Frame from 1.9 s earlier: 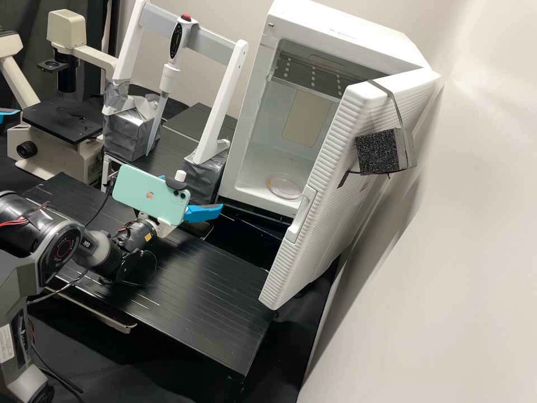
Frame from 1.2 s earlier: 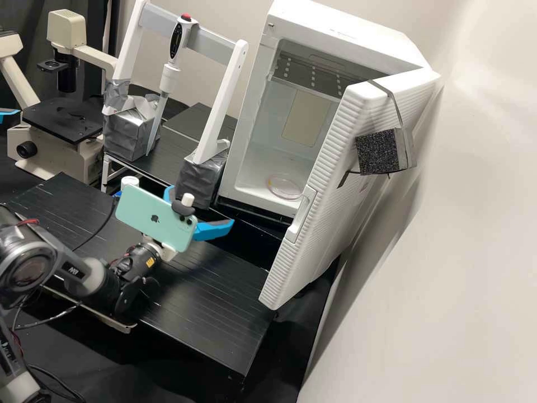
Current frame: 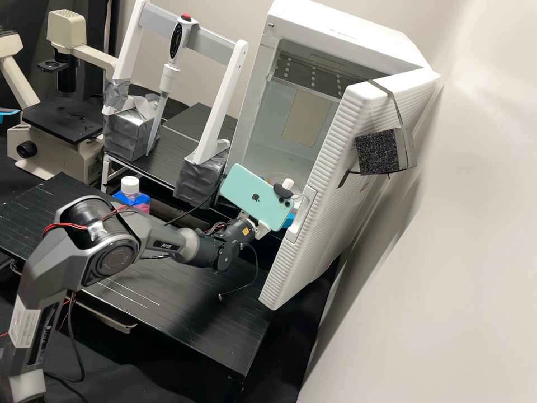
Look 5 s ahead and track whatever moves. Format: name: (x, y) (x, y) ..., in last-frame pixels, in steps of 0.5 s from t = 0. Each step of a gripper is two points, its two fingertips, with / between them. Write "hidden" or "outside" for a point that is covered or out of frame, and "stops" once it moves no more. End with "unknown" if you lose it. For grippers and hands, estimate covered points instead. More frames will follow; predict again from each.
clear petri dish: (285, 186) (285, 186) (285, 186) (285, 186) (285, 186) (285, 186) (285, 187) (283, 188) (266, 193) (199, 173) hidden
robot's right gripper: (316, 219)/(265, 180) (315, 201)/(262, 166) (317, 202)/(266, 169) (306, 193)/(276, 175) (305, 192)/(275, 174) (306, 192)/(276, 174) (305, 192)/(275, 174) (311, 204)/(281, 184) (295, 200)/(262, 178) (234, 192)/(196, 173) (147, 134)/(101, 129)

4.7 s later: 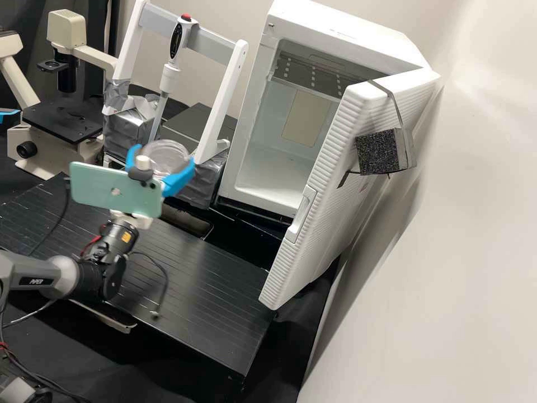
robot's right gripper: (195, 164)/(153, 152) (130, 110)/(83, 108) (106, 119)/(61, 117) (86, 99)/(40, 98) (98, 104)/(55, 103) (88, 95)/(46, 95) (90, 97)/(50, 97) (89, 104)/(50, 103) (91, 103)/(53, 101) stops

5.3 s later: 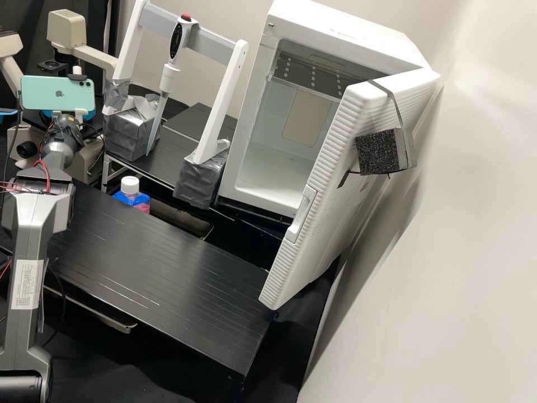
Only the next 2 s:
robot's right gripper: (92, 104)/(55, 100) (95, 105)/(58, 100) (108, 108)/(45, 101) (106, 112)/(41, 106) (98, 102)/(26, 98)

